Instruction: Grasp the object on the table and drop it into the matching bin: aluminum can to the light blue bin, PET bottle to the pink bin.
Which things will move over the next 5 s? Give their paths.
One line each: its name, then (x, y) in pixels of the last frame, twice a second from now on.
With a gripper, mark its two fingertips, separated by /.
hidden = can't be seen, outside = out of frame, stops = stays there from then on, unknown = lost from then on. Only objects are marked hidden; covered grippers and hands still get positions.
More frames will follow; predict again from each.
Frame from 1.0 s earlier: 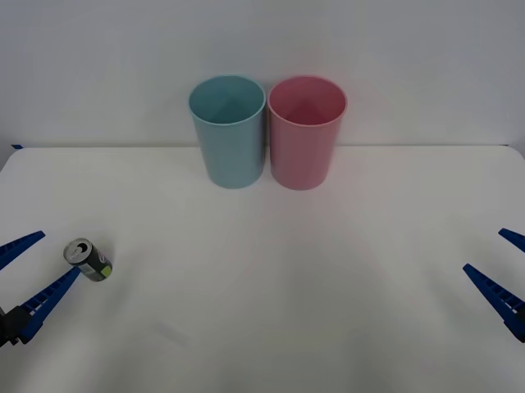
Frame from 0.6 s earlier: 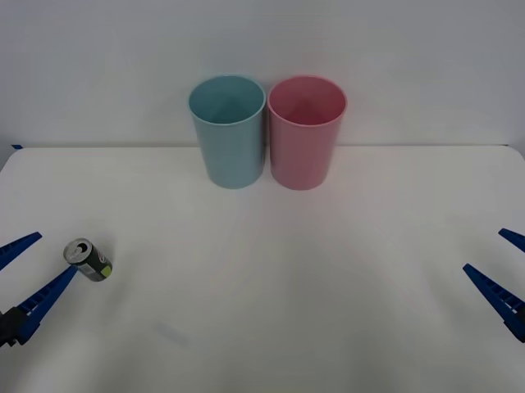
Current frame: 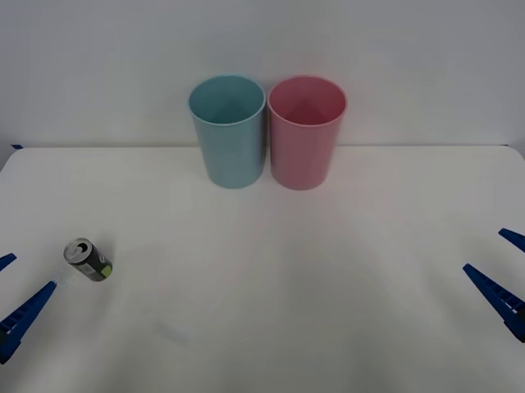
black aluminum soda can: (88, 260) (88, 260) (88, 260) (88, 260) (88, 260) (88, 260) (88, 260) (84, 255) (78, 248) (73, 242) (59, 200)
robot's left gripper: (50, 284)/(14, 258) (40, 308)/outside (44, 318)/outside (60, 307)/(10, 300) (92, 289)/(46, 281) (108, 266)/(65, 261) (116, 252)/(74, 247) (108, 252)/(81, 249) (96, 250)/(93, 249) (87, 238)/(84, 237) (76, 195)/(72, 195)

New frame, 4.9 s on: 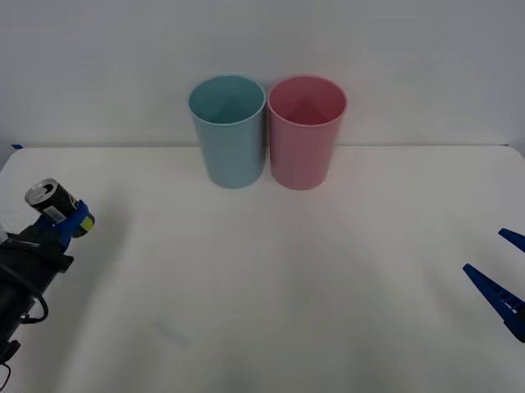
black aluminum soda can: (60, 208) (58, 151) (101, 93) (153, 61) (195, 49) (208, 50) (227, 118) (237, 136) (235, 140) stops
robot's left gripper: (77, 201)/(73, 201) (76, 144)/(73, 144) (119, 89)/(117, 89) (170, 58)/(167, 57) (210, 46)/(207, 45) (223, 47)/(220, 46) (238, 52)/(208, 41) (222, 51)/(183, 38) (166, 72)/(128, 59) (87, 118)/(48, 101) (29, 182)/outside

